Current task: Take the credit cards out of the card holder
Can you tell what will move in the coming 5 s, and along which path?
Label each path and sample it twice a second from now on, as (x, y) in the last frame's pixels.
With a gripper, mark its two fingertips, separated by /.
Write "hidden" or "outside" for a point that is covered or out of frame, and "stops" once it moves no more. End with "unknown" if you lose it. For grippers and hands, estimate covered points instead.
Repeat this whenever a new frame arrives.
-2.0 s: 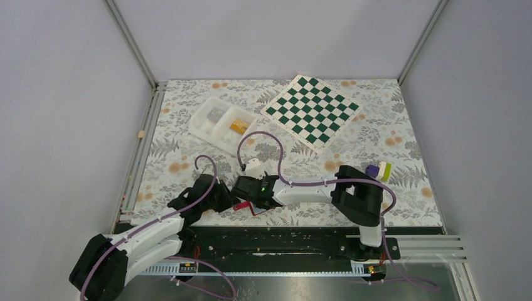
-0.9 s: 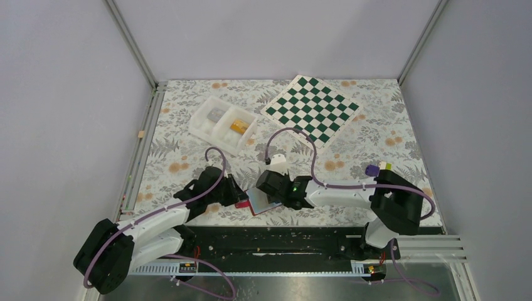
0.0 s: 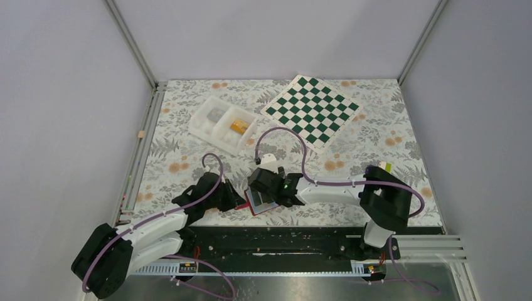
robot's left gripper: (244, 202)/(245, 201) (243, 203)/(245, 202) (243, 203)/(244, 202) (243, 203)/(244, 203) (243, 203)/(244, 203) (243, 203)/(244, 202) (242, 203)/(244, 203) (242, 203)/(244, 203) (245, 193)/(247, 192) (252, 194)/(254, 194) (256, 194)/(258, 193)
robot's right gripper: (257, 196)/(276, 190) (252, 199)/(270, 191) (255, 197)/(267, 192) (259, 195)/(267, 192) (270, 193)/(279, 189) (257, 196)/(273, 189) (254, 200)/(270, 193) (260, 196)/(266, 194) (263, 197)/(267, 195) stops

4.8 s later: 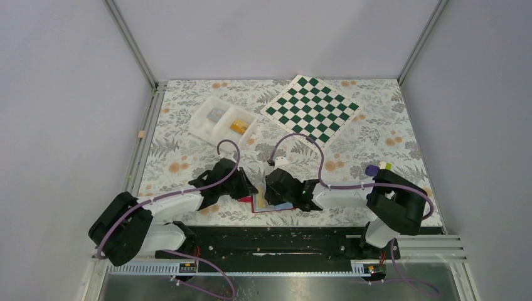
robot's left gripper: (256, 191)/(257, 191) (256, 191)/(257, 190) (261, 191)/(262, 191) (262, 194)/(263, 194) (266, 195)/(267, 194) (280, 196)/(282, 196) (288, 194)/(291, 193) (277, 187)/(279, 186) (262, 199)/(264, 199) stops
robot's right gripper: (266, 196)/(269, 195) (269, 195)/(270, 195) (269, 195)/(270, 195) (269, 196)/(270, 195) (265, 193)/(274, 192) (276, 185)/(285, 184) (278, 185)/(287, 184) (280, 186)/(285, 186) (275, 196)/(279, 195) stops

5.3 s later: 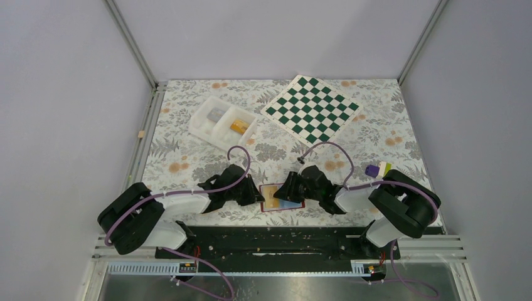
gold credit card: (271, 197) (271, 196) (273, 196) (277, 195) (277, 195) (278, 195) (278, 195) (277, 195) (283, 193) (289, 192) (295, 188)
robot's right gripper: (274, 194)/(277, 195) (276, 194)/(276, 194) (279, 192)/(279, 192) (283, 192)/(283, 192) (287, 191)/(287, 191) (285, 192)/(287, 193) (283, 190)/(285, 192) (280, 189)/(282, 190) (283, 190)/(283, 190) (292, 188)/(292, 188) (302, 183)/(302, 183)

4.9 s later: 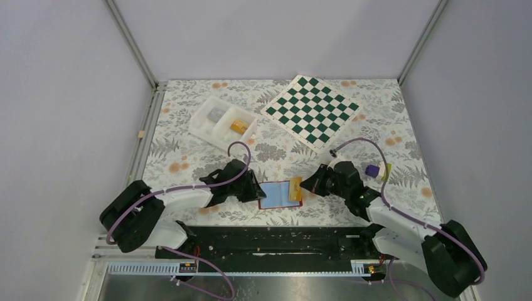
gold credit card: (296, 189) (291, 184) (287, 186) (282, 195) (282, 203) (283, 206) (284, 206) (284, 206) (279, 190) (275, 174) (277, 178)
robot's left gripper: (261, 197)/(265, 195) (272, 187)/(281, 185) (287, 189)/(288, 188) (280, 201)/(280, 201) (279, 209)/(279, 209) (281, 210)/(281, 210) (281, 210)/(281, 210) (281, 210)/(281, 210) (272, 187)/(276, 187) (272, 181)/(274, 180) (274, 180)/(274, 180)
robot's right gripper: (301, 184)/(301, 184) (298, 179)/(298, 179) (296, 178)/(296, 178) (290, 178)/(295, 176) (283, 189)/(286, 187) (280, 189)/(282, 187) (281, 192)/(284, 190) (281, 190)/(281, 190) (278, 177)/(278, 177) (284, 159)/(284, 159) (283, 167)/(284, 168)

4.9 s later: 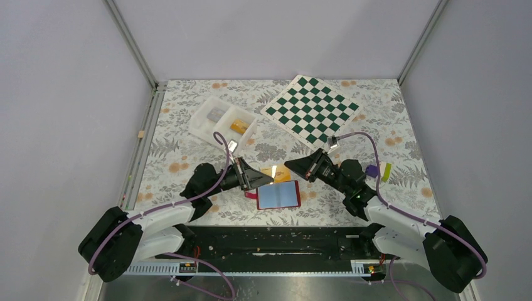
gold credit card: (276, 175) (278, 186) (277, 183) (282, 165) (287, 163) (287, 163) (288, 164) (281, 158) (261, 142) (240, 126) (239, 124)
robot's left gripper: (273, 178)/(273, 178) (274, 189)/(274, 189) (270, 187)/(273, 186) (272, 176)/(274, 173) (277, 168)/(278, 166) (280, 168)/(282, 166) (284, 168)/(285, 166) (287, 166)/(287, 166) (253, 142)/(254, 142) (238, 128)/(238, 127) (237, 120)/(237, 120)
robot's right gripper: (285, 163)/(285, 163) (279, 179)/(280, 179) (279, 179)/(279, 179) (288, 159)/(288, 159) (293, 160)/(293, 160) (293, 161)/(293, 161) (294, 161)/(294, 161) (296, 163)/(296, 163) (299, 164)/(303, 172) (301, 172)/(309, 178) (301, 174)/(310, 179)

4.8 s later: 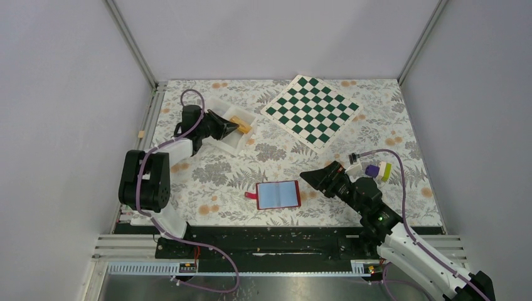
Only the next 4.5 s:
robot's left gripper: (237, 125)/(237, 125) (237, 122)/(237, 121) (236, 125)/(237, 125) (238, 125)/(238, 125) (239, 127)/(239, 126) (236, 127)/(238, 125) (236, 129)/(239, 126) (229, 122)/(236, 116) (222, 133)/(242, 127) (218, 155)/(237, 158)
robot's right gripper: (301, 174)/(310, 179) (300, 173)/(310, 179) (299, 174)/(309, 180) (300, 173)/(309, 179) (300, 173)/(309, 179) (300, 173)/(309, 179) (300, 173)/(310, 179) (300, 177)/(312, 183) (312, 174)/(331, 177) (333, 172)/(353, 173)

